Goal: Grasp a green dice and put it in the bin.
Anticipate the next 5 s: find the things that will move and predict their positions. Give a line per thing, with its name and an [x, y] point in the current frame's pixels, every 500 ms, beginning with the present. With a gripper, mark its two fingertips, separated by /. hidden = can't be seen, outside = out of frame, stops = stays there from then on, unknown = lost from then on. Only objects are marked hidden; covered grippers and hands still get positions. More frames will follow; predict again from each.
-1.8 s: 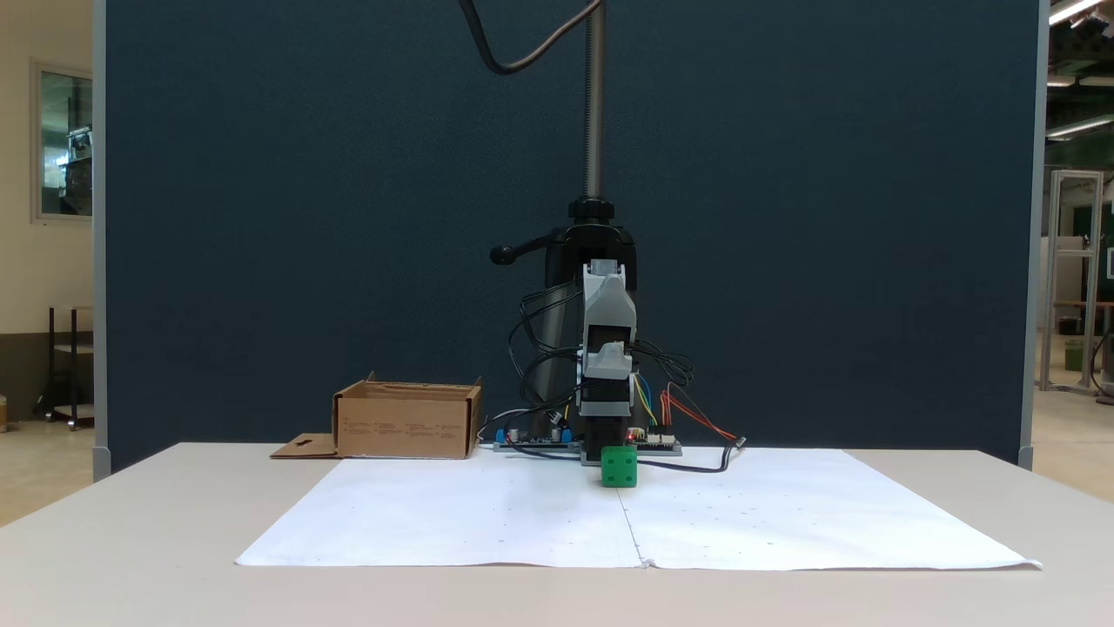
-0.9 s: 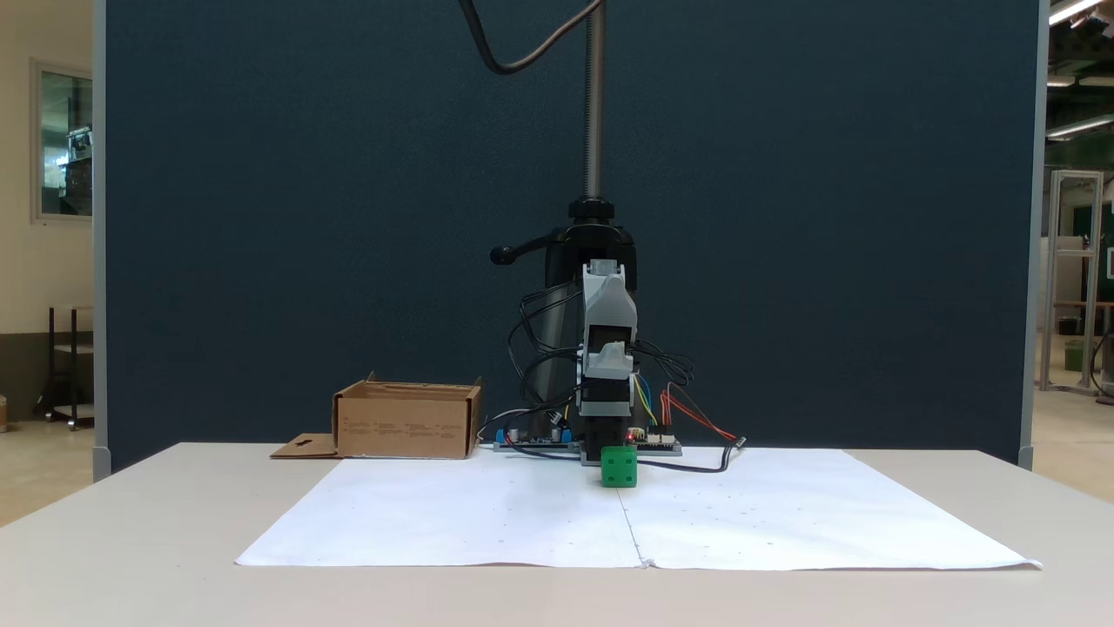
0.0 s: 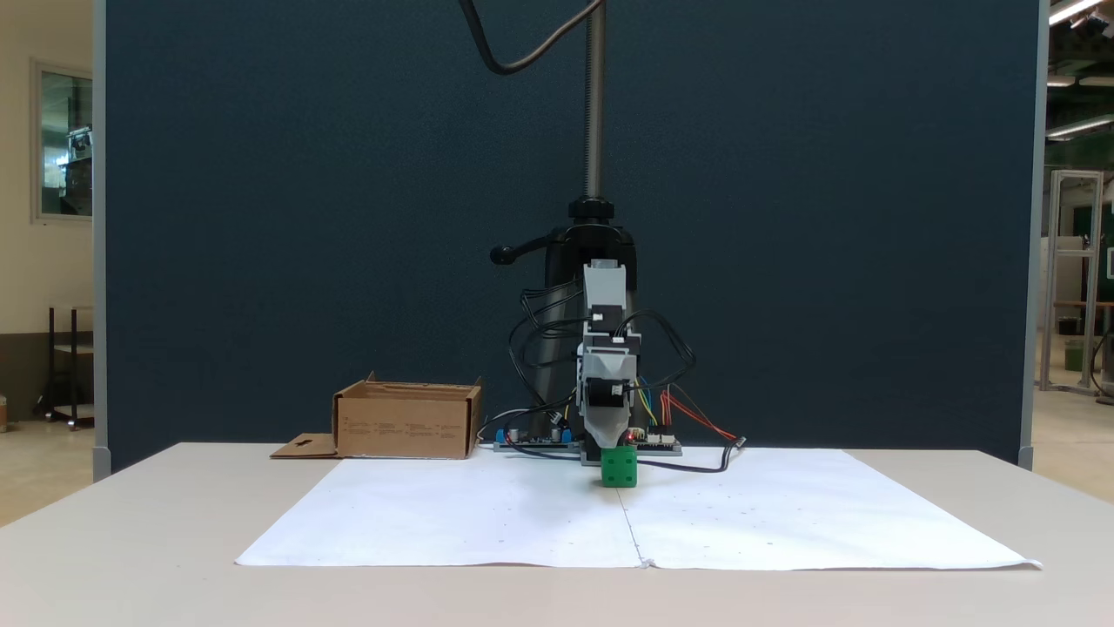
grey robot gripper: [606, 444]/[604, 453] [613, 371]/[607, 423] [610, 369]/[609, 409] [608, 368]/[611, 394] [606, 379]/[611, 395] [613, 394]/[614, 399] [619, 402]/[617, 402] [620, 409]/[618, 408] [618, 422]/[616, 418] [616, 433]/[614, 427] [616, 436]/[614, 430]

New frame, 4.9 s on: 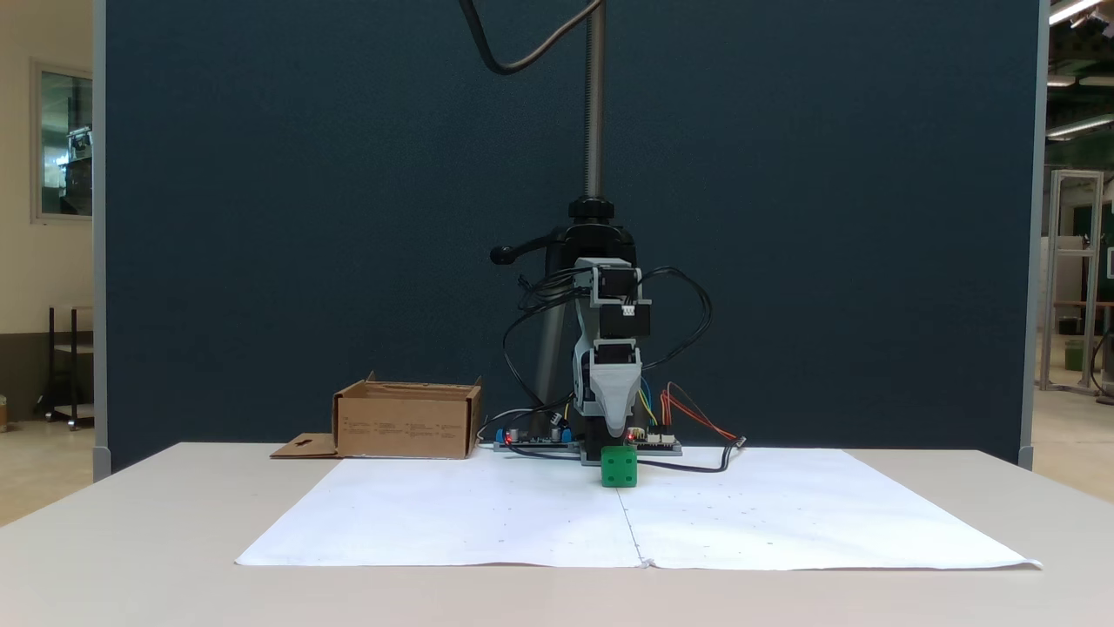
green dice: [620, 467] [620, 467] [620, 467] [620, 467] [620, 467] [620, 467] [620, 467] [620, 467] [617, 452] [536, 381] [458, 356]
grey robot gripper: [616, 435]/[614, 428] [615, 441]/[614, 434] [613, 447]/[613, 440] [615, 456]/[614, 448] [618, 467]/[616, 457] [620, 478]/[618, 467] [620, 488]/[618, 475] [616, 488]/[615, 477] [611, 471]/[612, 463] [518, 391]/[544, 391] [434, 357]/[477, 364]

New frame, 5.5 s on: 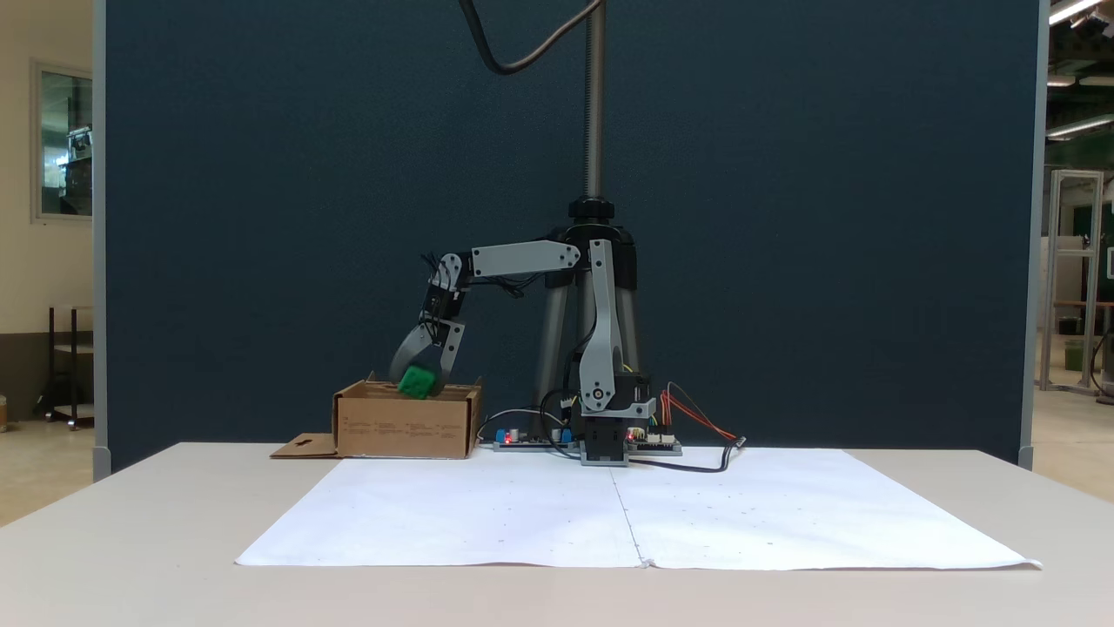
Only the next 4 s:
grey robot gripper: [393, 378]/[439, 387] [360, 347]/[407, 374] [449, 287]/[486, 345] [600, 285]/[601, 354] [616, 300]/[614, 388] [614, 287]/[611, 367] [614, 301]/[611, 381] [614, 313]/[611, 390] [614, 313]/[611, 390]

